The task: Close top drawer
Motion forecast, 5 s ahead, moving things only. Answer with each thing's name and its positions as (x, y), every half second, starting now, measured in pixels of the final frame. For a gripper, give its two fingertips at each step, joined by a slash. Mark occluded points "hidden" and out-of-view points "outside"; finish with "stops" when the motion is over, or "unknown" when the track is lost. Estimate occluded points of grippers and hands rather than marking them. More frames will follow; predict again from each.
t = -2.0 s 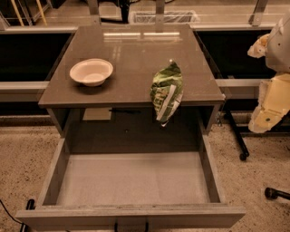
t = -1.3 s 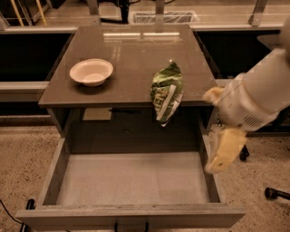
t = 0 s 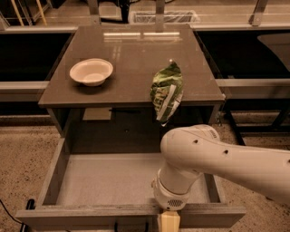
grey top drawer: (131, 172) (131, 172) (131, 172) (131, 168) (132, 161) stops
robot gripper with yellow fingers: (153, 184)/(168, 230) (151, 184)/(168, 230) (149, 183)/(171, 230) (152, 192)/(164, 219) (150, 182)/(158, 202) (148, 180)/(158, 204) (146, 185)/(157, 212) (145, 192)/(155, 222) (143, 200)/(154, 230) (151, 202)/(158, 228) (159, 204)/(162, 223)

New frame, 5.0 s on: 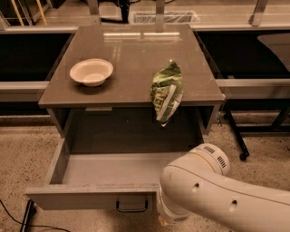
grey top drawer: (132, 160) (132, 154) (133, 151) (133, 149) (133, 149) (133, 149) (133, 149) (133, 149) (133, 146) (133, 141) (133, 139)
robot gripper with yellow fingers: (159, 204)/(162, 223) (157, 186)/(171, 230) (157, 178)/(176, 230) (158, 177)/(179, 230) (158, 185)/(170, 222) (157, 192)/(161, 207) (157, 188)/(160, 202) (156, 184)/(160, 201) (156, 174)/(163, 207) (156, 161)/(167, 217) (156, 159)/(167, 210)

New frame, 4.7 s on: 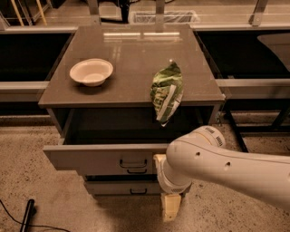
grey top drawer: (133, 139) (133, 139) (133, 139) (133, 139) (133, 139) (133, 139) (133, 138) (133, 135) (134, 132) stops
robot gripper with yellow fingers: (155, 157)/(168, 220) (157, 161)/(166, 205) (159, 164)/(164, 191) (165, 169)/(167, 179) (168, 167)/(169, 174) (168, 165)/(169, 176) (168, 161)/(170, 183) (166, 157)/(169, 182) (164, 153)/(168, 180) (163, 150)/(167, 176) (163, 150)/(166, 166)

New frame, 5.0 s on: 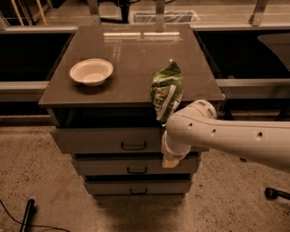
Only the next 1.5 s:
robot gripper with yellow fingers: (163, 150)/(166, 166) (163, 139)/(169, 178) (164, 133)/(172, 183) (165, 131)/(174, 185)

